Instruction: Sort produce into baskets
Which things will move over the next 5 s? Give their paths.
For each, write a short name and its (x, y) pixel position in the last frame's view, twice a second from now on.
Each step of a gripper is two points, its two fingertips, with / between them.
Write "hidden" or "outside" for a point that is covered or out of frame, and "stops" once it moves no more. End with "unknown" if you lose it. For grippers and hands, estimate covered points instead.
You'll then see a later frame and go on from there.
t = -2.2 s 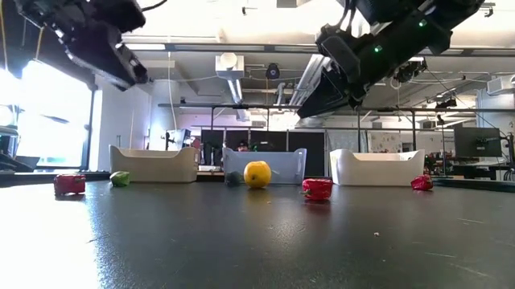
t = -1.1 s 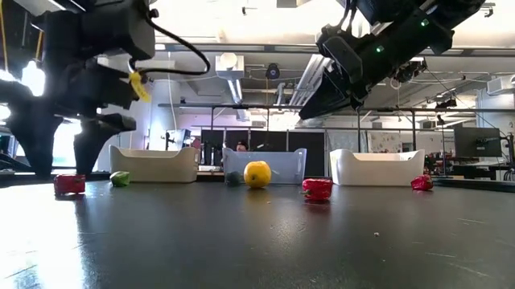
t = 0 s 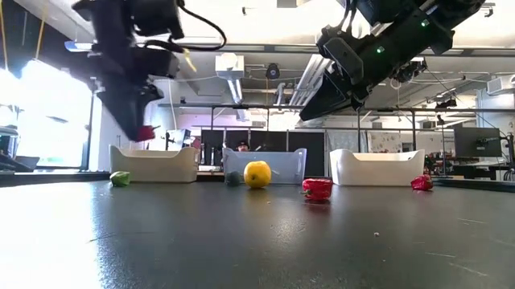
red pepper: (143, 133) (157, 131) (156, 130) (162, 146) hidden hidden hidden hidden hidden hidden hidden
left gripper: (134, 141)/(143, 138) (152, 137)/(157, 136) (152, 137)/(156, 135) (157, 152)/(162, 150) (158, 151)/(162, 149) (163, 120)/(168, 119) (103, 85)/(123, 93) outside outside outside outside

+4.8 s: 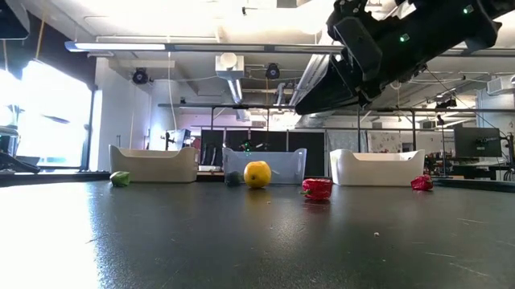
green pepper: hidden hidden hidden (207, 113) (242, 127) (257, 149) hidden hidden hidden hidden hidden
left gripper: outside outside outside (200, 121)/(208, 117) (237, 132)/(243, 129) (252, 155)/(257, 153) (250, 155)/(255, 153) (267, 146)/(271, 144) (253, 125)/(257, 123) (231, 106)/(234, 104) (232, 104)/(235, 101)
right gripper: (299, 115)/(295, 109) (299, 115)/(295, 110) (299, 116)/(295, 111) (296, 124)/(293, 119) (291, 136)/(289, 131) (291, 140)/(288, 136) (278, 128)/(276, 124) (278, 130)/(276, 126) (282, 131)/(280, 127) (307, 140)/(303, 136) (409, 112)/(403, 105)

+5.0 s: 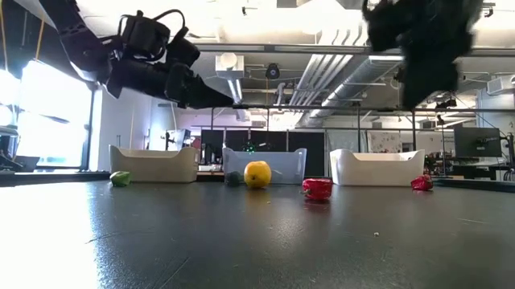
orange-yellow citrus fruit: hidden hidden hidden hidden hidden hidden (435, 125) (382, 145) (371, 161) (387, 169) (391, 170)
left gripper: (232, 104)/(235, 101) (233, 104)/(237, 101) (228, 107)/(232, 104) (224, 110)/(227, 106) (216, 115)/(220, 111) (201, 124)/(204, 120) (194, 118)/(197, 114) (194, 119)/(197, 115) (194, 120)/(197, 116) (195, 120)/(198, 116) (198, 116)/(201, 112)
right gripper: (409, 112)/(403, 105) outside outside outside outside outside (419, 126)/(432, 118) (370, 144)/(386, 137) (356, 154)/(374, 149) (339, 137)/(349, 134) (369, 149)/(377, 148)

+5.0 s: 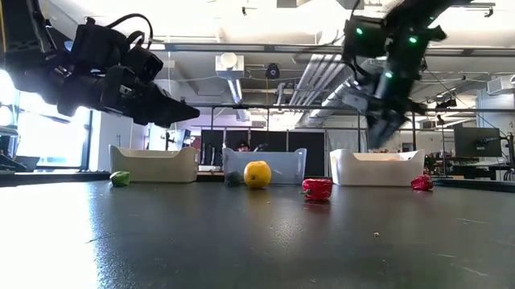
red pepper: (422, 183) (422, 183) (422, 183) (416, 183) (339, 142) (280, 123) (238, 109) (232, 105) (231, 104) (227, 106) (205, 114)
left gripper: (198, 116)/(201, 112) (197, 118)/(200, 114) (196, 123)/(199, 119) (200, 120)/(202, 116) (190, 81)/(193, 77) (193, 88)/(197, 84) (204, 97)/(207, 93) (220, 100)/(223, 96) (227, 101)/(231, 98) (225, 104)/(228, 101) (203, 112)/(206, 110)
right gripper: (369, 149)/(377, 148) (406, 170)/(423, 165) (412, 182)/(427, 177) (415, 191)/(422, 189) (340, 148)/(339, 142) (282, 131)/(280, 125) (239, 118)/(238, 111) (234, 114)/(232, 108) (233, 113)/(232, 107) (236, 112)/(233, 104) (244, 111)/(238, 107)

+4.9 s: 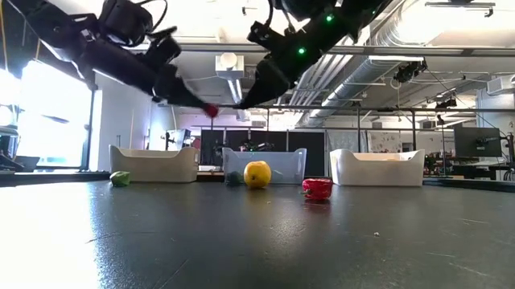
red pepper: (210, 110) (183, 129) (163, 142) hidden hidden hidden hidden hidden hidden hidden hidden
green pepper: (120, 179) (120, 179) (120, 179) (120, 179) (120, 179) (120, 179) (121, 179) (141, 166) (189, 136) (241, 116) (261, 137)
left gripper: (208, 108)/(212, 106) (182, 126)/(186, 124) (164, 139)/(169, 136) (163, 140)/(169, 138) (131, 155)/(142, 155) (116, 171)/(128, 173) (115, 182)/(125, 184) (137, 171)/(143, 171) (184, 140)/(190, 138) (237, 122)/(242, 119) (257, 142)/(262, 140)
right gripper: (241, 110)/(236, 106) (252, 116)/(248, 112) (261, 123)/(258, 119) (266, 131)/(263, 127) (271, 142)/(268, 138) (273, 146)/(270, 142) (273, 148)/(270, 144) (279, 151)/(276, 147) (289, 153)/(285, 150) stops

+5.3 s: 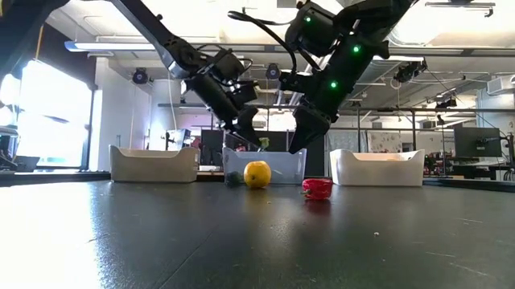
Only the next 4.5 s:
green pepper: (262, 143) (284, 176) stops
yellow lemon: (257, 174) (257, 174) (257, 174) (257, 174) (256, 174) (252, 174) (249, 174) (245, 174) (242, 173) (221, 173)
left gripper: (257, 149)/(263, 146) (249, 142)/(254, 140) (216, 104)/(219, 100) (199, 110)/(202, 106) (189, 114)/(192, 111) (188, 116)/(192, 113) stops
right gripper: (291, 154)/(288, 150) (295, 161)/(291, 157) (284, 165)/(280, 160) (275, 158)/(262, 153) (269, 154)/(253, 151) (269, 156)/(255, 154) (269, 158)/(257, 158) (262, 164)/(254, 163) (250, 173)/(247, 169) (234, 170)/(231, 166)

